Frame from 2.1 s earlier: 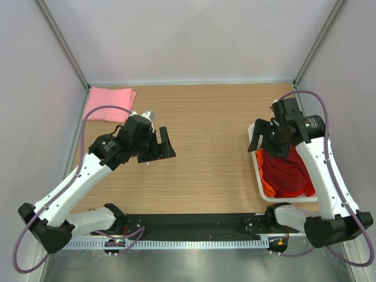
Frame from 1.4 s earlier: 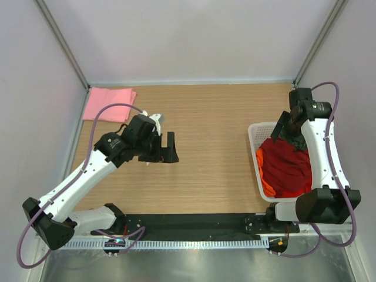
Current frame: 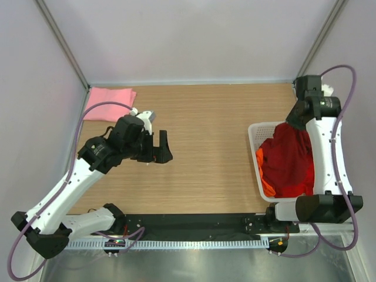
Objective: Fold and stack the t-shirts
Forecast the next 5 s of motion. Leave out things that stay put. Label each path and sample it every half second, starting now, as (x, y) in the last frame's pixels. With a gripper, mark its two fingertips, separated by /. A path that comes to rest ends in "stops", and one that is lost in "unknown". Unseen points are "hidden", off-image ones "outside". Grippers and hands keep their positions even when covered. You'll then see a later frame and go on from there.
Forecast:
dark red t-shirt: (286, 156) (239, 111) (176, 146) (170, 159) (170, 160) (170, 160) (172, 160) (188, 154) (204, 148) (207, 145) (207, 146)
robot's left gripper: (151, 155)/(172, 156) (135, 144)/(157, 145) (117, 143)/(141, 141) (126, 151)/(150, 149) (121, 151)/(144, 148) (123, 152)/(146, 148) (126, 149)/(150, 147) (142, 153)/(164, 153) (147, 164)/(166, 164) (150, 168)/(157, 166) (151, 169)/(159, 166)
robot's right gripper: (294, 126)/(294, 126) (244, 71)/(244, 71) (196, 107)/(198, 108) (203, 153)/(219, 156) (164, 160)/(176, 159) (169, 173)/(179, 173) (197, 147)/(197, 147) (241, 128)/(241, 128) (249, 99)/(249, 99) (243, 107)/(243, 107) (242, 109)/(242, 109)

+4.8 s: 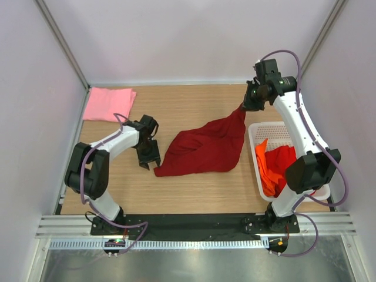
dark red t-shirt: (207, 146) (206, 146) (206, 147) (205, 135) (188, 115) (176, 113) (171, 106) (160, 95) (166, 90) (164, 65) (160, 88)
robot's left gripper: (150, 169)/(159, 166) (152, 172)/(159, 168) (155, 169)/(155, 169) (146, 128)/(147, 128) (105, 104)/(105, 104) (80, 98)/(80, 98) (81, 72)/(81, 72) (55, 73)/(55, 73) (66, 43)/(66, 43) (59, 14)/(59, 14) (59, 82)/(59, 82)
robot's right gripper: (242, 109)/(242, 109) (242, 110)/(242, 110) (240, 112)/(240, 112) (246, 88)/(246, 88) (263, 77)/(263, 77) (257, 55)/(257, 55) (242, 44)/(242, 44) (248, 34)/(248, 34) (242, 5)/(242, 5) outside (233, 47)/(233, 47)

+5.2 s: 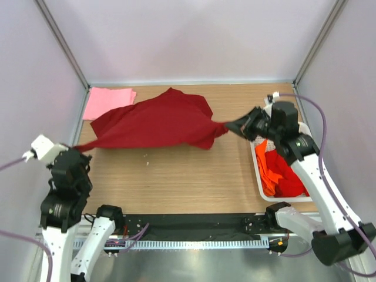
dark red t-shirt: (157, 122) (166, 167) (166, 168) (165, 151) (157, 128) (160, 98) (167, 65) (175, 87) (176, 114) (173, 141) (172, 148)
robot's left gripper: (74, 147)/(74, 147) (76, 180)/(76, 180) (82, 181)/(82, 181) (71, 142)/(71, 142) (63, 113)/(63, 113) (54, 60)/(54, 60) outside (77, 54)/(77, 54) (92, 151)/(92, 151) (91, 181)/(91, 181) (94, 183)/(94, 183)
robot's right gripper: (226, 125)/(226, 125) (240, 181)/(240, 181) (241, 185)/(241, 185) (241, 127)/(241, 127) (240, 86)/(240, 86) (234, 20)/(234, 20) outside (242, 32)/(242, 32) (231, 144)/(231, 144) (236, 198)/(236, 198) (234, 187)/(234, 187)

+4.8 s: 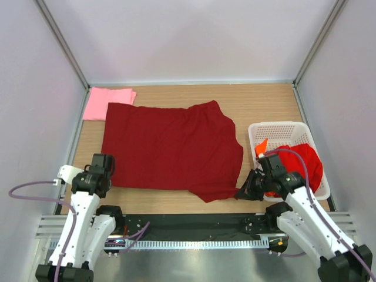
dark red t-shirt: (172, 149) (171, 146) (170, 143) (170, 141) stops
robot's left gripper: (93, 185)/(93, 185) (97, 173)/(97, 173) (99, 168)/(99, 168) (97, 169)/(97, 169) (100, 164)/(100, 164) (100, 163)/(100, 163) (102, 162)/(102, 162) (102, 160)/(102, 160) (102, 158)/(102, 158) (102, 157)/(104, 155) (87, 157)/(101, 144)
robot's right gripper: (236, 197)/(236, 197) (228, 170)/(228, 170) (224, 158)/(224, 158) (228, 152)/(228, 152) (227, 150)/(227, 150) (227, 146)/(227, 146) (227, 147)/(227, 147) (227, 147)/(227, 147) (229, 146)/(229, 146) (228, 146)/(228, 146) (223, 138)/(233, 143)

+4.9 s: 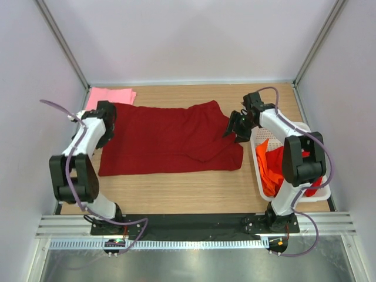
robot's left gripper: (88, 157)/(102, 144) (103, 174)/(111, 166) (106, 174)/(112, 169) (100, 171)/(110, 163) (84, 172)/(96, 160) (93, 168)/(103, 159) (96, 166)/(105, 157) (97, 163)/(105, 156) (98, 163)/(107, 155) (97, 162)/(107, 153) (99, 158)/(106, 153)
robot's right gripper: (223, 137)/(233, 142) (228, 161)/(235, 163) (230, 165)/(237, 166) (229, 166)/(238, 167) (233, 172)/(233, 172) (228, 161)/(240, 162) (214, 153)/(226, 156) (223, 140)/(232, 141) (222, 144)/(230, 145) (226, 143)/(226, 143) (226, 140)/(226, 140)

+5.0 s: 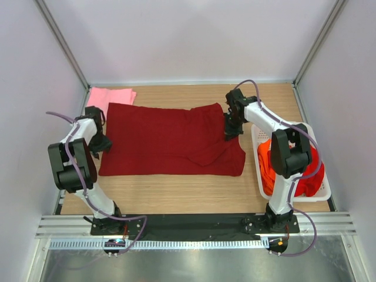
robot's left gripper: (99, 158)/(106, 153) (101, 158)/(106, 154) (103, 155)/(103, 155) (103, 154)/(103, 154) (100, 148)/(100, 148) (102, 149)/(102, 149) (102, 148)/(103, 148) (90, 143)/(102, 136) (111, 159)/(115, 156) (109, 166)/(114, 163) (106, 175)/(111, 170)
robot's right gripper: (226, 140)/(226, 140) (225, 140)/(225, 140) (224, 141)/(224, 141) (225, 139)/(225, 139) (231, 133)/(231, 133) (229, 136)/(229, 136) (228, 136)/(228, 136) (223, 129)/(232, 131) (228, 145)/(231, 146) (232, 162)/(234, 163) (235, 174)/(239, 174)

